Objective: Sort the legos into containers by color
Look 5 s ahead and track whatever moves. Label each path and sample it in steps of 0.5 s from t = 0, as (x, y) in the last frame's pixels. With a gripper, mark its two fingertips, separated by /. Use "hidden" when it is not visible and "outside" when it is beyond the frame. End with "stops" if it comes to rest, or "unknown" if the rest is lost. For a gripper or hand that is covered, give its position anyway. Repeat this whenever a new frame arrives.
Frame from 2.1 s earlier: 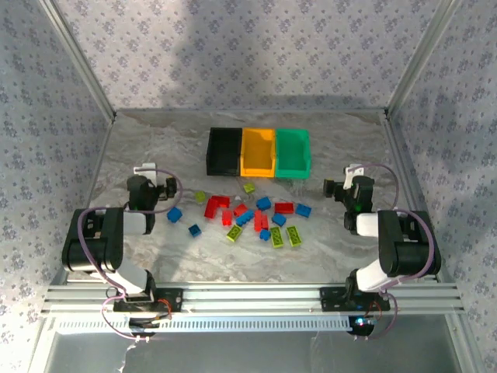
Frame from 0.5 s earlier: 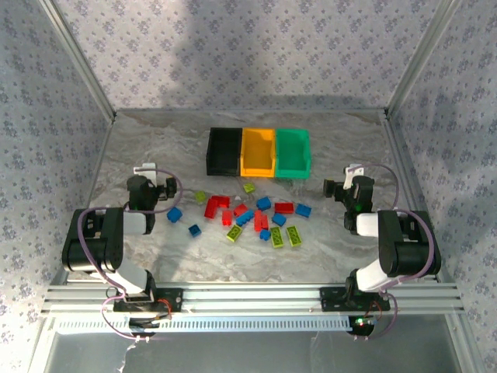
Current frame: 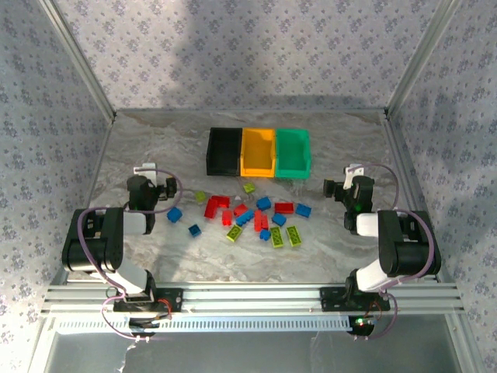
robot's left gripper: (143, 179)/(169, 177) (143, 177)/(169, 175) (144, 179)/(169, 171) (191, 212)/(211, 206) (199, 215)/(220, 214) (201, 211)/(217, 213) (209, 211)/(216, 211) (216, 176)/(223, 177) (223, 149)/(230, 151) (224, 153)/(234, 156) (220, 157)/(234, 163)
robot's right gripper: (330, 180)/(357, 180) (329, 177)/(356, 177) (325, 172)/(350, 177) (293, 189)/(319, 188) (291, 189)/(317, 188) (290, 189)/(316, 187) (289, 188)/(315, 186) (290, 187)/(317, 186) (295, 184)/(322, 184) stops

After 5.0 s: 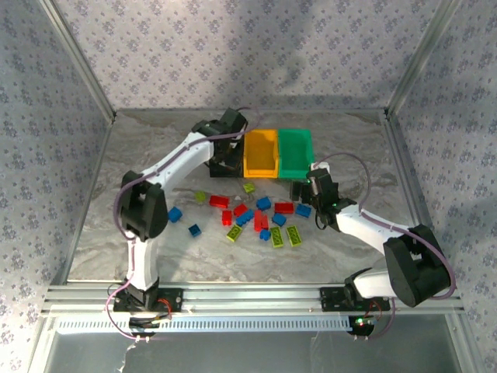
robot's left gripper: (220, 158)/(234, 163) (238, 208)/(248, 216) (239, 217)/(249, 224) (244, 214)/(253, 221) (242, 214)/(252, 221) (239, 211)/(249, 219) (239, 210)/(250, 219) (239, 211)/(250, 218) (225, 184)/(238, 188) (236, 199)/(247, 204) (242, 208)/(251, 216)

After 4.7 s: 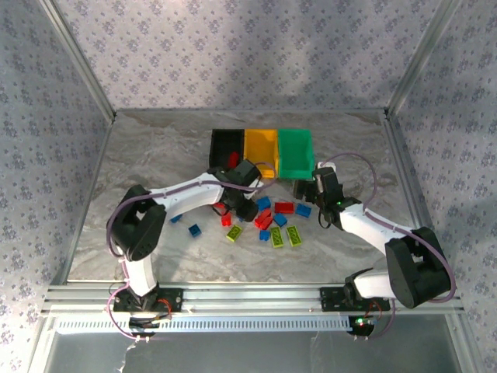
long blue lego brick: (245, 214) hidden hidden hidden (244, 204) hidden hidden hidden (261, 155) stops
robot's left gripper: (240, 209)/(250, 216) (242, 206)/(251, 214) (242, 200)/(252, 210) (243, 200)/(252, 210) (245, 203)/(249, 208) (257, 152)/(262, 156) (257, 152)/(267, 157) (236, 169)/(249, 175) (207, 184)/(222, 189) (201, 190)/(216, 194) (202, 189)/(218, 193)
robot's right gripper: (301, 185)/(327, 188) (301, 185)/(328, 188) (301, 184)/(328, 188) (301, 184)/(328, 188) (302, 184)/(328, 188) (301, 185)/(327, 188) (302, 185)/(329, 188) (299, 186)/(325, 189) (291, 211)/(314, 212) (293, 241)/(313, 241) (291, 240)/(303, 240)

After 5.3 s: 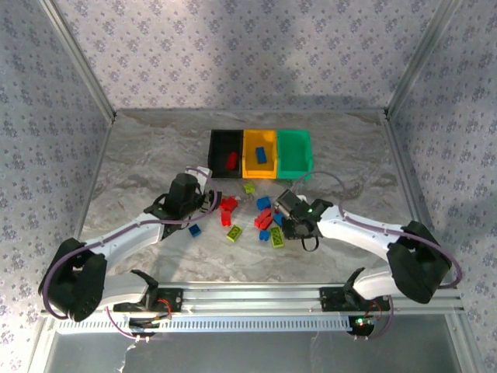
long lime green lego brick: hidden hidden (289, 158) (290, 155) (290, 155) (290, 155) hidden hidden hidden (299, 162) (299, 162)
long lime green lego brick: (276, 237) (276, 237) (276, 237) (276, 237) hidden hidden hidden hidden hidden (286, 155) (286, 155)
robot's left gripper: (203, 189)/(218, 193) (203, 189)/(218, 193) (202, 189)/(217, 192) (199, 189)/(215, 192) (196, 189)/(212, 192) (196, 189)/(212, 191) (196, 189)/(212, 191) (197, 189)/(212, 192) (194, 187)/(210, 189) (196, 194)/(211, 193) (203, 204)/(216, 192)
robot's right gripper: (290, 230)/(299, 230) (294, 172)/(302, 174) (282, 155)/(297, 156) (268, 204)/(284, 201) (275, 243)/(290, 239) (271, 246)/(285, 242) (275, 237)/(284, 234) (287, 171)/(296, 171) (283, 165)/(298, 165) (297, 195)/(313, 194) (297, 198)/(313, 197)

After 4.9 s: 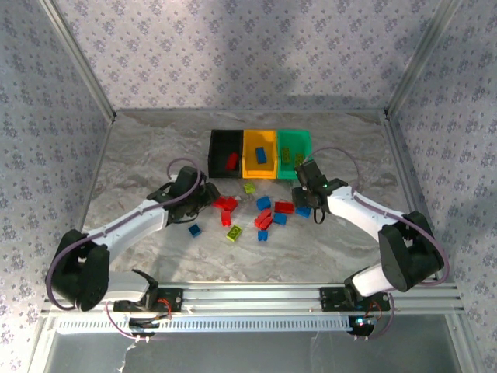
long red lego brick: (216, 200) (216, 200) (216, 200) (216, 200) (215, 202) (215, 203) (214, 194) (221, 150) (224, 159) hidden hidden
robot's left gripper: (201, 203)/(214, 194) (208, 209)/(219, 195) (216, 202)/(226, 190) (214, 205)/(224, 192) (209, 206)/(219, 193) (209, 215)/(219, 203) (211, 204)/(214, 200) (217, 151)/(223, 147) (218, 157)/(229, 155) (214, 161)/(241, 161) (194, 187)/(221, 189)
robot's right gripper: (299, 198)/(315, 196) (297, 202)/(313, 200) (293, 201)/(309, 199) (295, 200)/(310, 198) (293, 200)/(309, 197) (293, 200)/(309, 197) (293, 200)/(308, 197) (295, 201)/(311, 198) (297, 200)/(313, 197) (289, 205)/(305, 201) (298, 208)/(316, 209)

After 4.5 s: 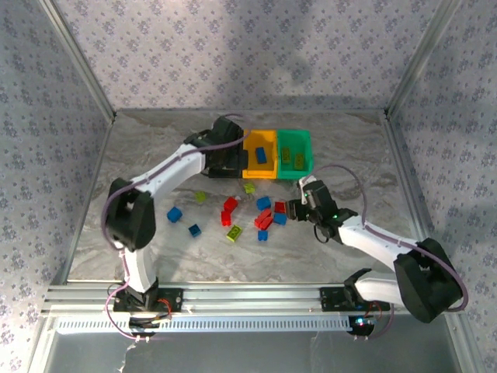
sloped blue lego brick: hidden hidden (304, 211) hidden hidden hidden (256, 166) stops
robot's left gripper: (214, 161)/(241, 162) (194, 187)/(221, 189) (188, 186)/(215, 188) (180, 189)/(208, 191) (179, 189)/(207, 191) (177, 189)/(204, 190) (179, 191)/(206, 192) (180, 191)/(207, 192) (182, 193)/(208, 193) stops
robot's right gripper: (289, 204)/(306, 201) (298, 208)/(316, 209) (295, 209)/(314, 209) (297, 211)/(313, 211) (287, 193)/(301, 193) (252, 155)/(268, 152) (253, 170)/(271, 165) (274, 202)/(292, 200) (273, 201)/(290, 209) (277, 193)/(291, 207) (282, 196)/(293, 211)

